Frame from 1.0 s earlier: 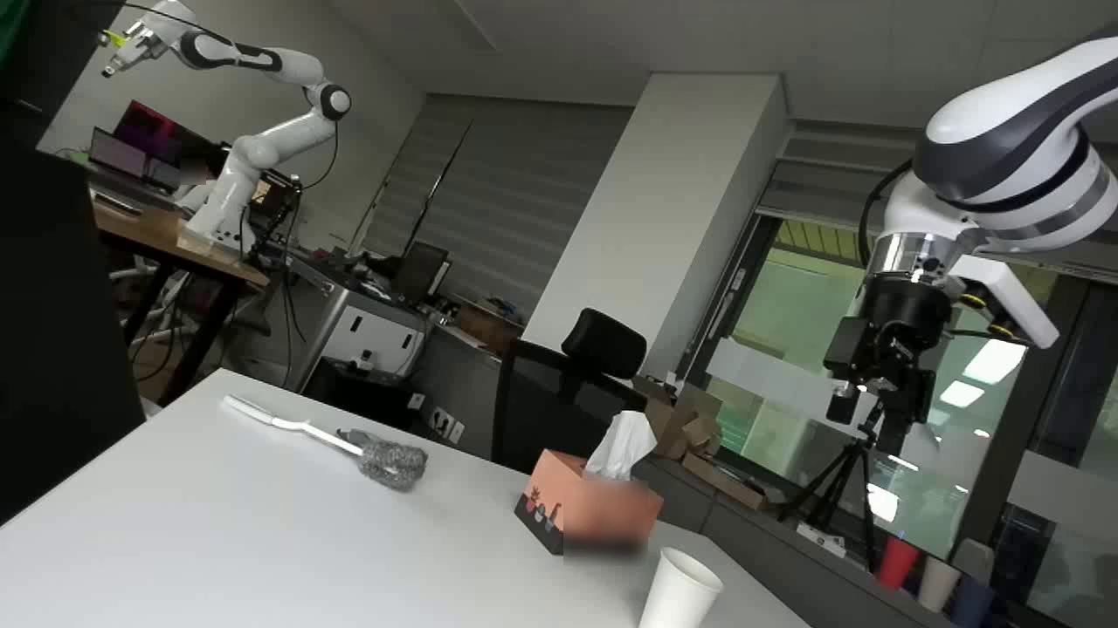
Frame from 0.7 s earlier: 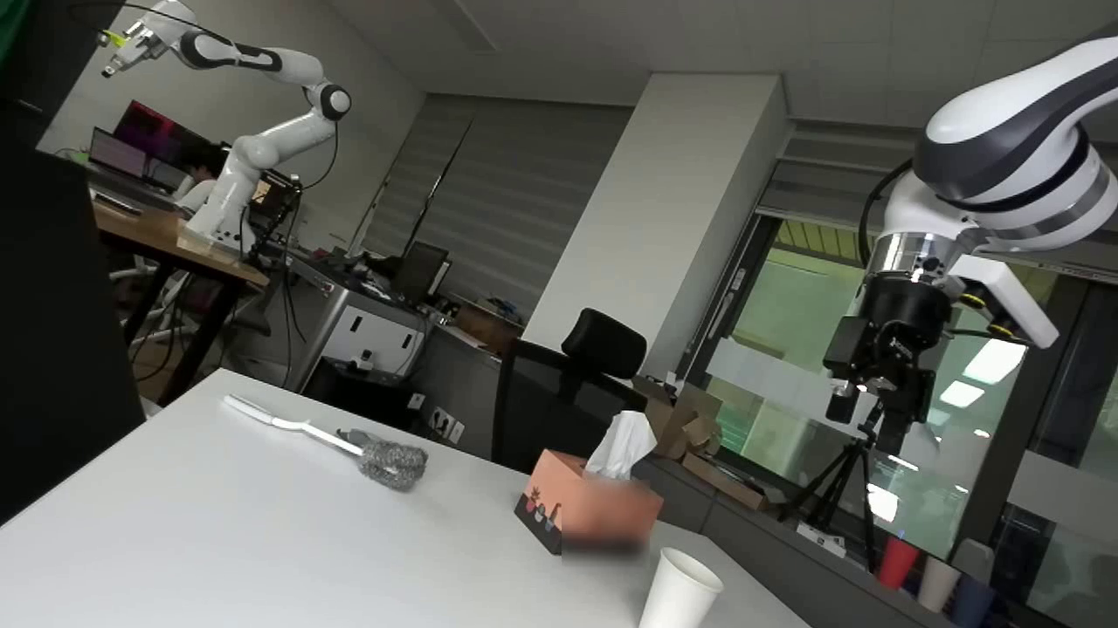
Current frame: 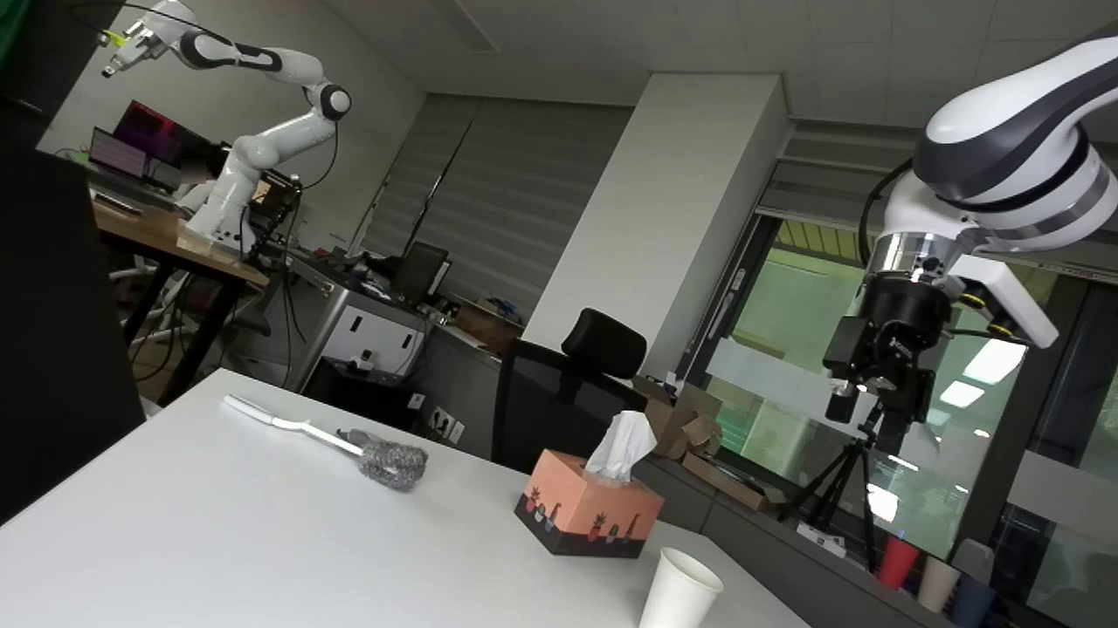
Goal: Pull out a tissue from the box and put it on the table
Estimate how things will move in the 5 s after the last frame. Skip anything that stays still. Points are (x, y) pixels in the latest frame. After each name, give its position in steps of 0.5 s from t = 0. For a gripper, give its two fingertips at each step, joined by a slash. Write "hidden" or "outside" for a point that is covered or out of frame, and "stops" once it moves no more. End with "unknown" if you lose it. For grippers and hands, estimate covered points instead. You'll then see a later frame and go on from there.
white tissue: (620, 447) (620, 447) (620, 447) (620, 447) (620, 447) (620, 447) (620, 447) (620, 447) (620, 447) (614, 426) (606, 398)
gripper: (883, 448)/(839, 421) (841, 431)/(801, 408) (774, 415)/(735, 396) (732, 404)/(692, 386) (730, 403)/(691, 386) (724, 407)/(685, 390) (686, 428)/(644, 406) (645, 437)/(607, 416) (630, 437)/(613, 428) (633, 436)/(632, 436) (630, 387)/(629, 386)

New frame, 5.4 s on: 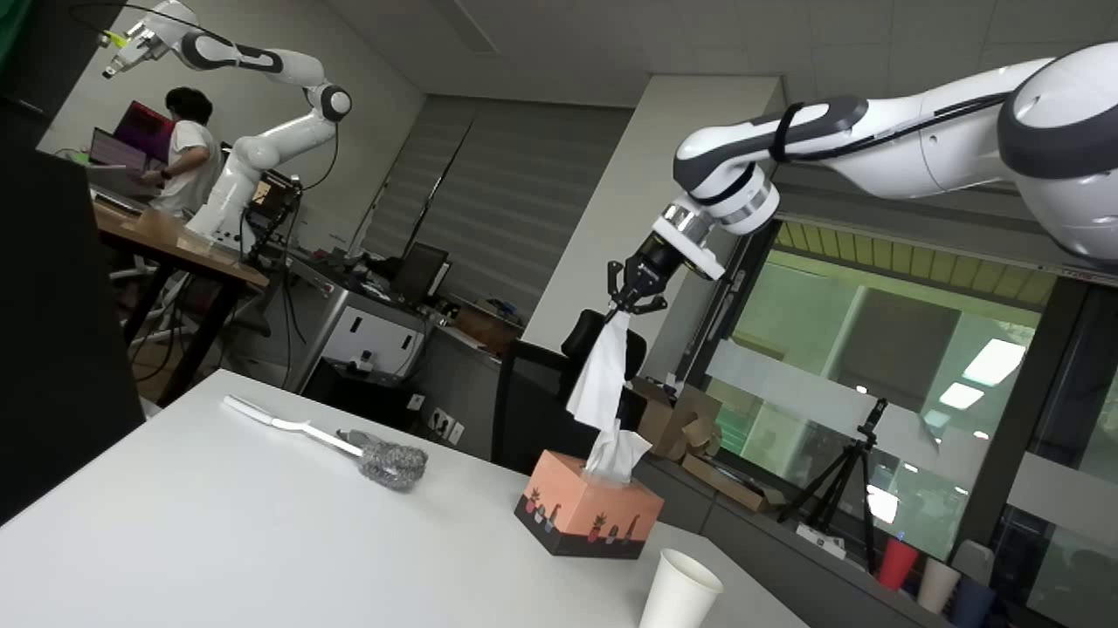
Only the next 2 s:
white tissue: (599, 375) (541, 383) (487, 509) (575, 586) hidden
gripper: (607, 323)/(607, 323) (560, 329)/(560, 329) (553, 457)/(551, 456) (586, 493)/(561, 486) (581, 448)/(539, 433)

